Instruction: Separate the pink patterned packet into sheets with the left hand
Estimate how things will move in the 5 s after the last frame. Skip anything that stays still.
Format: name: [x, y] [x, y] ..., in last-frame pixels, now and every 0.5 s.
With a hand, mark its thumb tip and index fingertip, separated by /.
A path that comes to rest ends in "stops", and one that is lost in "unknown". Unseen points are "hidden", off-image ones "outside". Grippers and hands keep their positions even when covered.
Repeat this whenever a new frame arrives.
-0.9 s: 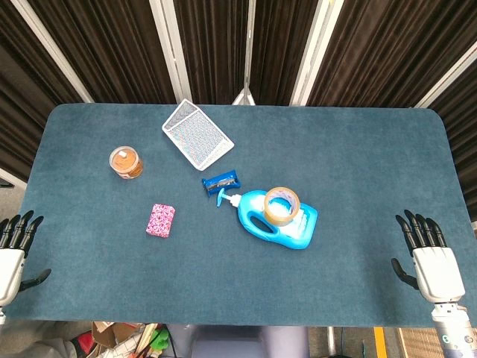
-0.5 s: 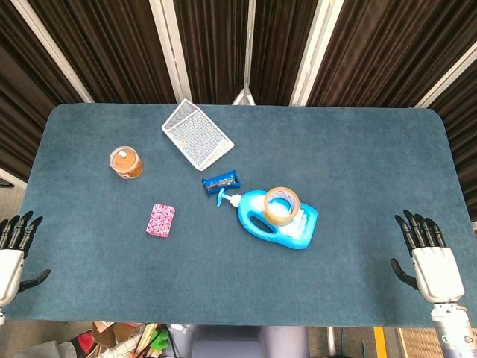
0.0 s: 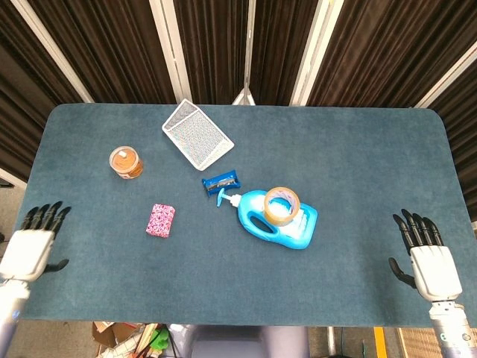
pink patterned card stack: [160, 220] [160, 220] [161, 220] [163, 220] [171, 222] [186, 235] [187, 240] [188, 244] [190, 243] [186, 233] [147, 254]
pink patterned card stack: [160, 221] [160, 221] [161, 221] [163, 220] [171, 222] [186, 235] [187, 241] stops
left robot hand: [68, 260]/[71, 207] [110, 248]/[119, 200] [143, 239]/[155, 197] [156, 236]/[169, 201] [163, 239]/[177, 204] [176, 252]/[193, 216] [178, 257]/[196, 219] [179, 260]/[197, 223] [184, 260]/[200, 225] [177, 250]/[195, 214] [140, 271]/[157, 236]

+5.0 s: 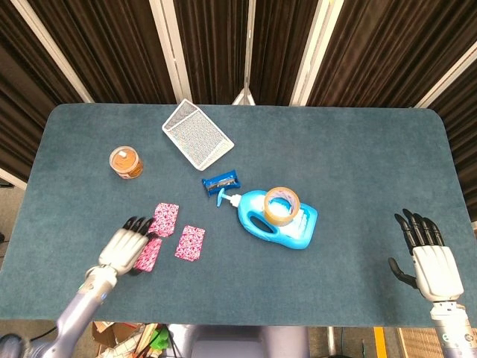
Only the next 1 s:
pink patterned card stack: [147, 254] [141, 259] [139, 261]
left robot hand: [140, 271]/[157, 236] [135, 277]/[150, 239] [125, 277]/[140, 232]

